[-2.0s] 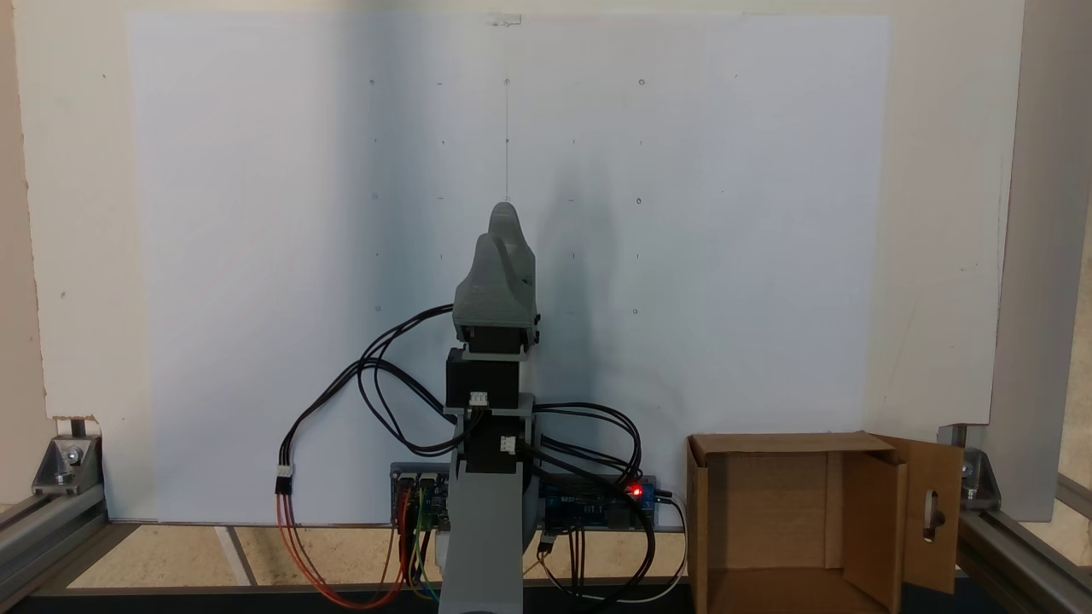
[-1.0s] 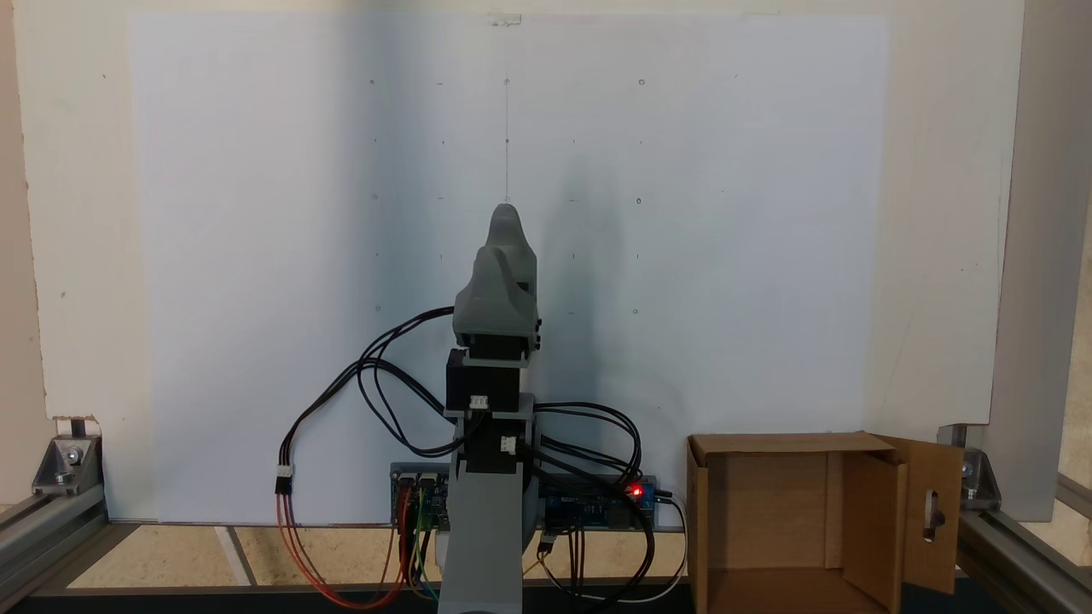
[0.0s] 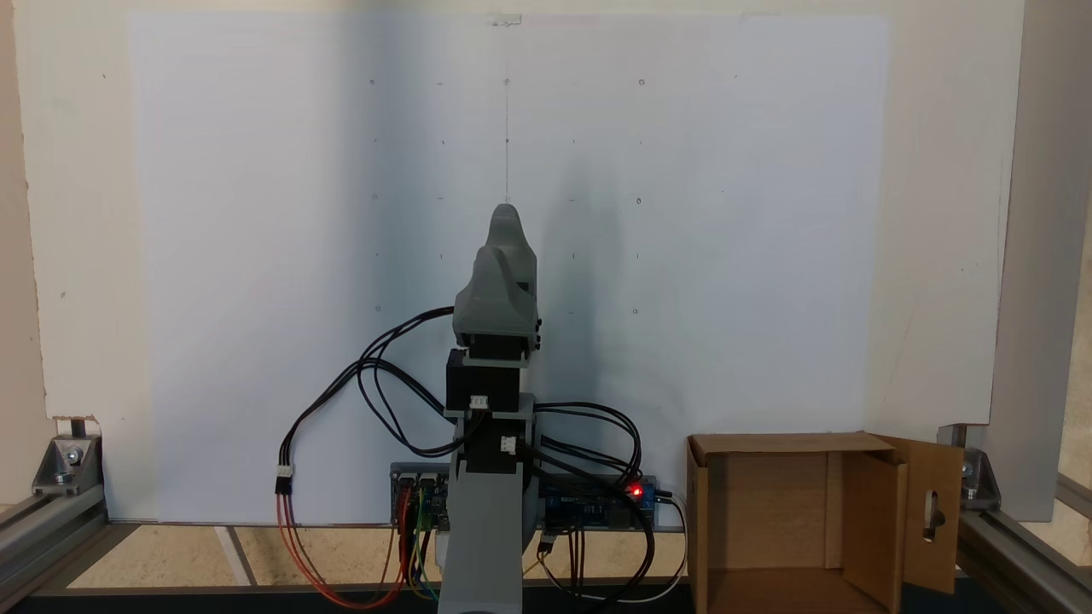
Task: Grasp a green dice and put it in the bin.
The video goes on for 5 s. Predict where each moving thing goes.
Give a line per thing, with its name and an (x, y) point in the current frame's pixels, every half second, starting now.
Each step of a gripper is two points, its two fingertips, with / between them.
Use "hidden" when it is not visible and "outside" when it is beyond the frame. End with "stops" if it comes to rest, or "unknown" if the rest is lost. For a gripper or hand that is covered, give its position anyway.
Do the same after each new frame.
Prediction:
grey robot gripper: (488, 249)/(505, 208) (486, 252)/(503, 208) (497, 167)/(508, 179) (507, 162)/(510, 196) (508, 268)/(512, 297) (512, 283)/(510, 345) (508, 284)/(506, 353) (507, 277)/(506, 346) (509, 281)/(507, 347) (509, 278)/(506, 345) (505, 269)/(505, 340)

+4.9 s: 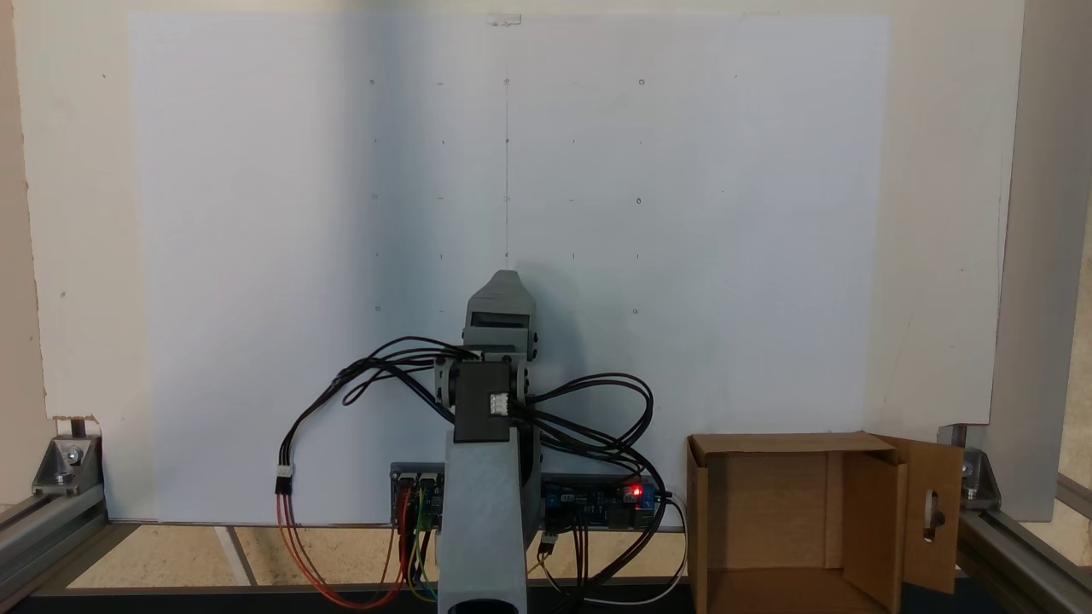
green dice: hidden hidden hidden hidden (638, 338) (704, 438) (763, 503) (797, 502) (815, 504) stops
grey robot gripper: (505, 271)/(505, 341) (507, 263)/(505, 334) (506, 283)/(504, 334) (493, 276)/(492, 322) (590, 297)/(569, 338) (729, 433)/(686, 446) (791, 507)/(737, 508) (882, 510)/(790, 506) (875, 328)/(811, 355) (530, 176)/(529, 207) (472, 138)/(484, 157)

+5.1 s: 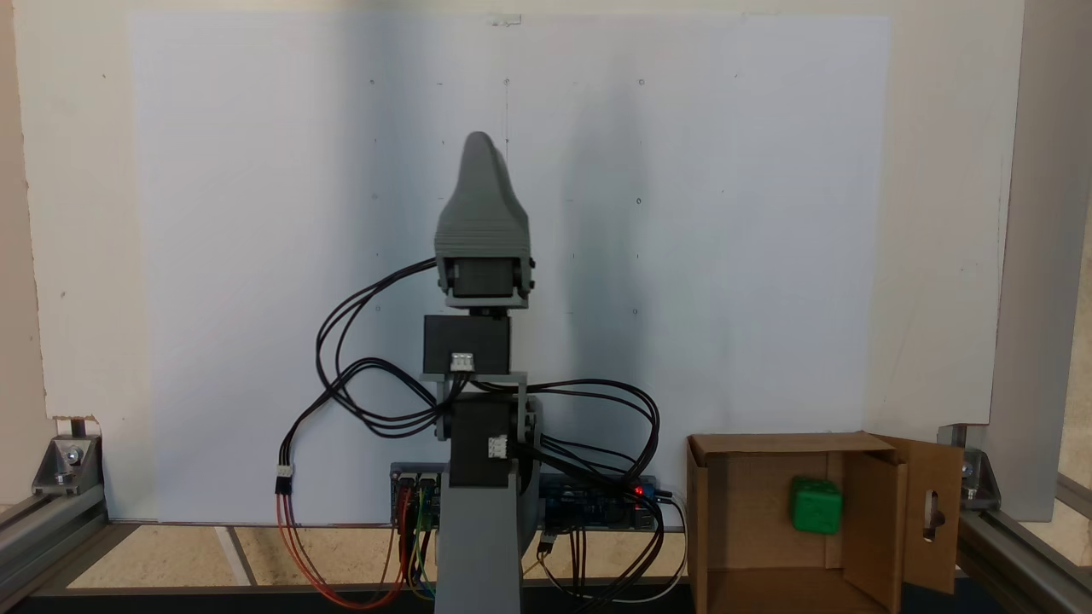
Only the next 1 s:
grey robot gripper: (478, 135)/(490, 150) (491, 185)/(503, 165) (497, 220)/(509, 190)

